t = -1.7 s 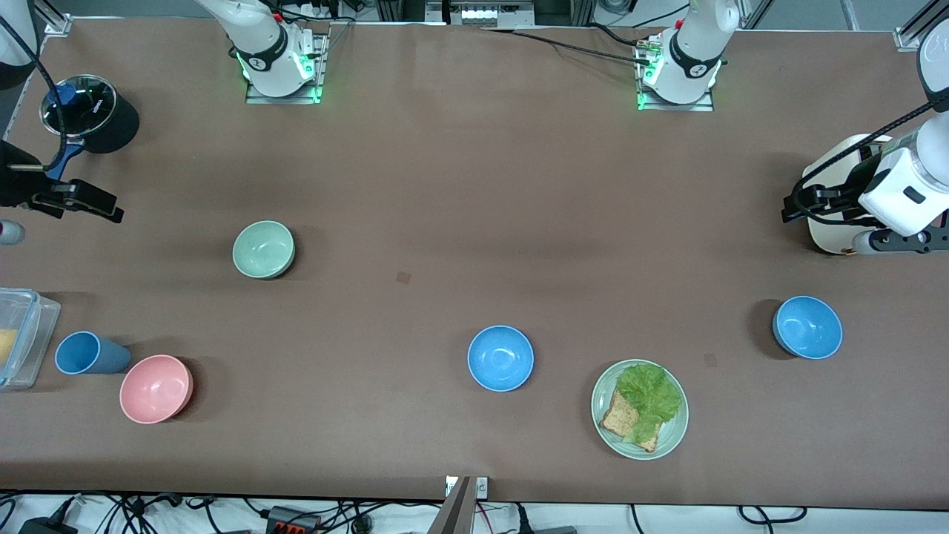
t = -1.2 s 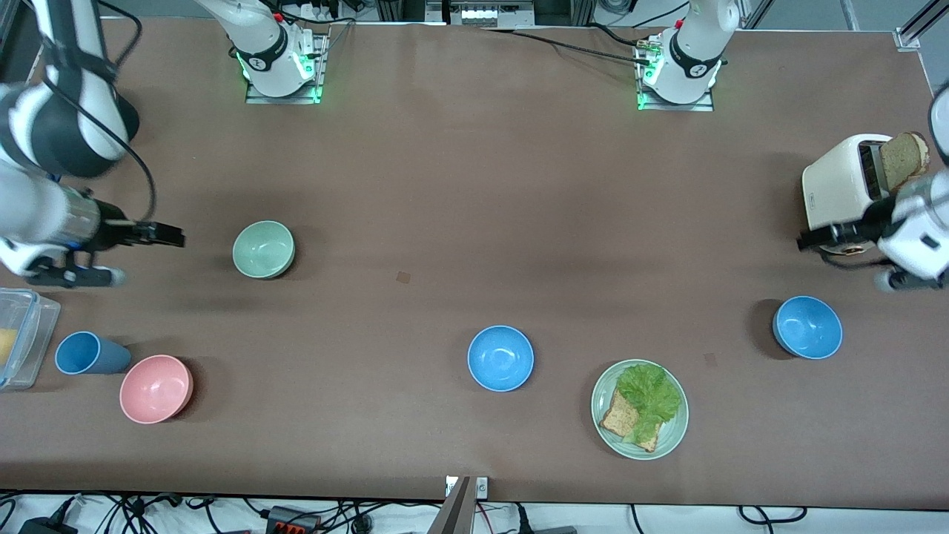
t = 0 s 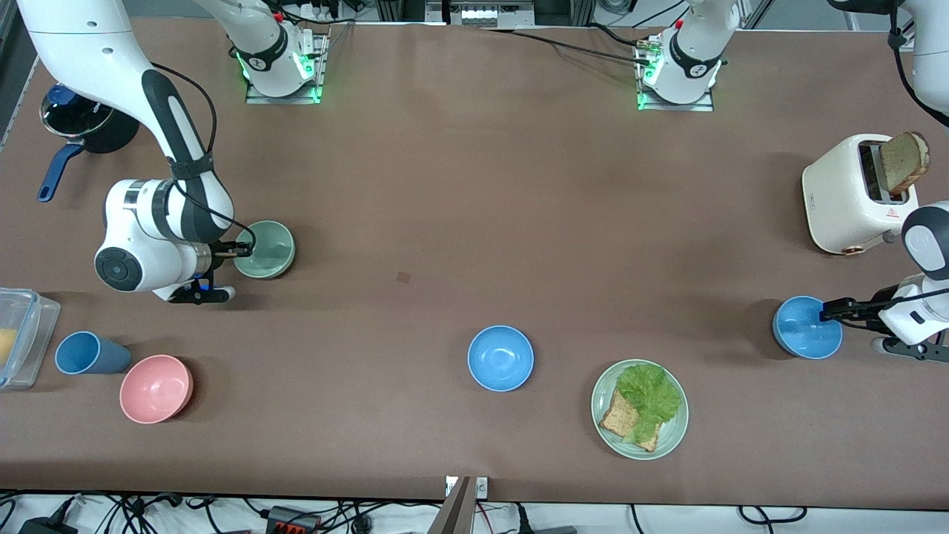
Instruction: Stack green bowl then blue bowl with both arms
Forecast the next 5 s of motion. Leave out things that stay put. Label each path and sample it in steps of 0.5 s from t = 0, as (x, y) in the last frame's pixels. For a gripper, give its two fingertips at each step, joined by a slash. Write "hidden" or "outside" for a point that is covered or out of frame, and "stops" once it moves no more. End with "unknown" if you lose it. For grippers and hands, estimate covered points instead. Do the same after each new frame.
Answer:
green bowl: (264, 249) (275, 246) (367, 236) (460, 224) (489, 227) stops
blue bowl: (807, 326) (807, 326) (807, 326) (807, 326) (807, 326) (807, 326) (805, 323) (805, 303) (784, 269) (688, 243) (586, 226)
robot's left gripper: (822, 319)/(865, 326) (813, 320)/(854, 328) (814, 324)/(855, 332) (827, 329)/(869, 335) (823, 332)/(864, 339) (823, 335)/(845, 340) (830, 336)/(832, 336) (830, 322)/(832, 323) (812, 284)/(814, 285) (711, 246)/(713, 247) (609, 220)/(611, 220)
robot's right gripper: (227, 246)/(247, 246) (245, 246)/(246, 246) (334, 241)/(336, 241) (427, 225)/(429, 225) (456, 225)/(463, 224) (415, 245)/(454, 249) (269, 276)/(316, 286) (135, 276)/(184, 289) (33, 258)/(90, 262) (40, 235)/(96, 239) (58, 206)/(113, 211)

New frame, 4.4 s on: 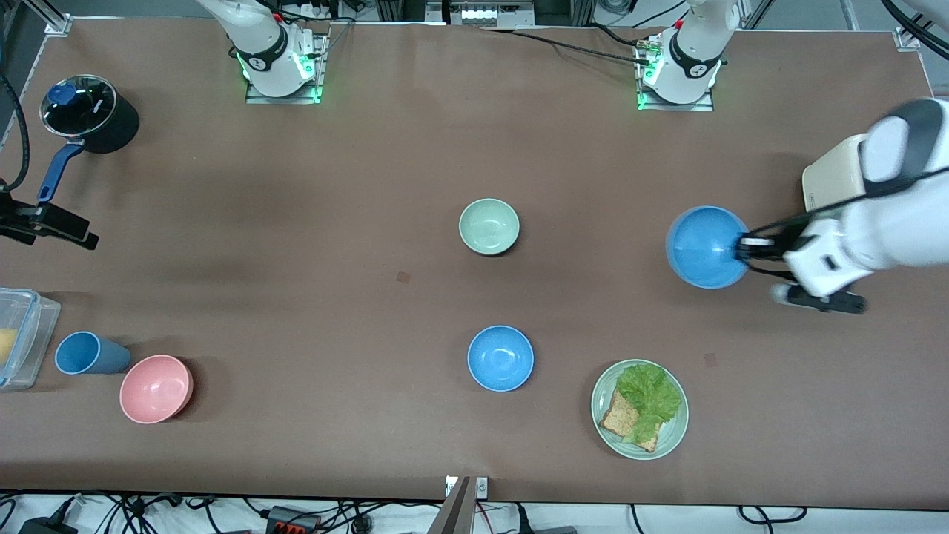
blue bowl: (707, 246) (606, 229) (533, 212) (497, 195) (488, 204) (481, 214) (490, 223) stops
robot's left gripper: (735, 254)/(738, 254) (626, 223)/(628, 223) (552, 210)/(554, 210) (524, 195)/(526, 195) (511, 207)/(513, 207) (508, 219)/(510, 219) (513, 231)/(525, 232) (522, 231)/(543, 231) (550, 243)/(577, 242) (642, 251)/(687, 259) (719, 237)/(773, 238)
robot's right gripper: (37, 239)/(94, 244) (57, 210)/(112, 215) (59, 202)/(114, 206) stops

